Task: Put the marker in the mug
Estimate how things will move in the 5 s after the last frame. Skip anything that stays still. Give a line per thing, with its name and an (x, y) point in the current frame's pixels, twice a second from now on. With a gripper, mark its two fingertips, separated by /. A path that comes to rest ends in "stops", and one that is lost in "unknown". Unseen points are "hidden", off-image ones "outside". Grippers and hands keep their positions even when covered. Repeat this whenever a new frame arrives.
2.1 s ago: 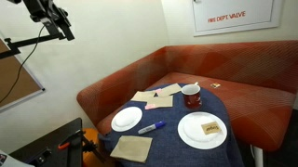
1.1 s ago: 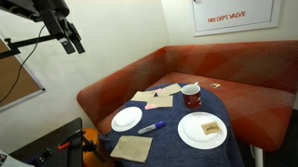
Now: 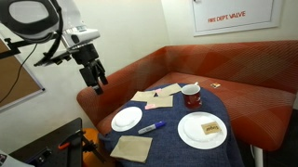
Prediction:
blue-capped marker: (152, 128) (152, 128) (152, 128) (152, 128) (152, 128) (152, 128) (152, 128) (153, 125) (153, 118) (149, 99) (151, 85)
gripper: (102, 93)/(106, 84) (111, 103)/(115, 92) (120, 114)/(123, 102) (133, 120)/(135, 108) (144, 122)/(143, 110) (149, 126)/(147, 114) (152, 131)/(151, 124) (153, 130)/(152, 127) (153, 121)/(153, 118) (149, 102)/(148, 100) (152, 85)/(151, 83)

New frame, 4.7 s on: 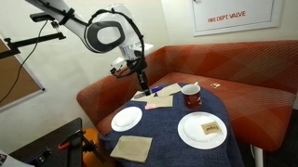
blue-capped marker: (149, 92) (152, 81) (154, 79) (158, 77) (167, 73) (177, 70) (185, 70) (190, 70) (190, 73) (191, 76) (191, 80)
gripper: (149, 95)/(149, 93) (153, 82)/(153, 81) (154, 82)/(153, 81) (159, 80)/(158, 78) (168, 75)/(168, 74) (178, 71)/(178, 70) (187, 72)/(187, 71) (190, 72)/(191, 71) (191, 74)/(191, 73) (191, 78)/(191, 77) (191, 83)/(192, 81)

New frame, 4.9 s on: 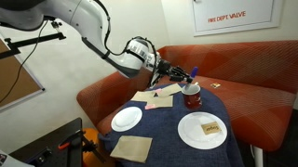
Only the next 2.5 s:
blue-capped marker: (191, 78) (191, 85) (191, 92) (191, 98) stops
gripper: (191, 82)/(192, 80) (190, 84)/(190, 83) (187, 87)/(188, 82) (187, 81)/(191, 73) (193, 61)/(196, 53) (191, 45)/(195, 37)

